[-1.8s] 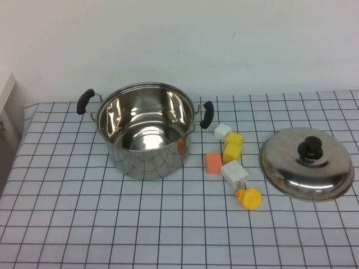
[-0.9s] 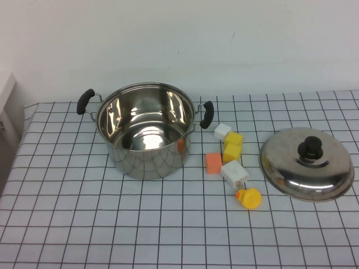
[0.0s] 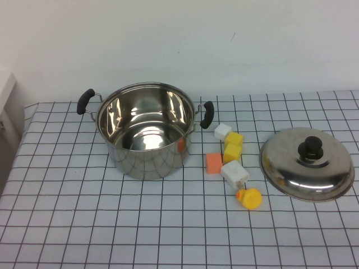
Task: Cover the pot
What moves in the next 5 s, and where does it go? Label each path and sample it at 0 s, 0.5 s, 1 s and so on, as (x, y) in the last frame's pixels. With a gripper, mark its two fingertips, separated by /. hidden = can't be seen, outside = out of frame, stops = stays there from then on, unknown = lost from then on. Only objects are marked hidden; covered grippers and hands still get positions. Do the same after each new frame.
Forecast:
steel pot lid with black knob: (307, 164) (307, 164) (307, 164) (307, 164) (307, 164) (307, 164) (297, 158) (249, 128) (201, 99) (158, 81) (141, 102)
robot's right gripper: outside outside outside (334, 113)/outside (297, 121)/(320, 118) (295, 136)/(317, 133) (298, 140)/(314, 138) (313, 97)/(330, 93) (250, 39)/(268, 32) (131, 49)/(146, 40) (122, 79)/(136, 71)

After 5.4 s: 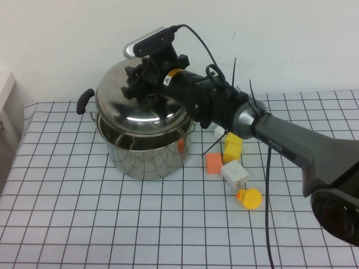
steel pot lid with black knob: (145, 96) (146, 99) (149, 107) (148, 107) (146, 107) (146, 110) (147, 113) stops
robot's right gripper: (129, 70)/(142, 63) (132, 74)/(146, 67) (134, 82)/(147, 75) (134, 82)/(147, 76) (133, 80)/(146, 74) (133, 83)/(146, 78) (132, 88)/(146, 81) (133, 82)/(150, 73) (146, 3)/(146, 3) (156, 19)/(156, 19) (252, 19)/(252, 19)

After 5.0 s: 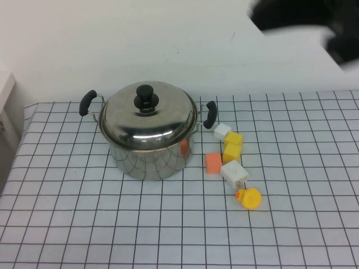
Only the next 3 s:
robot's right gripper: (252, 19)/(252, 19) (355, 105)/(355, 105) outside outside outside outside outside

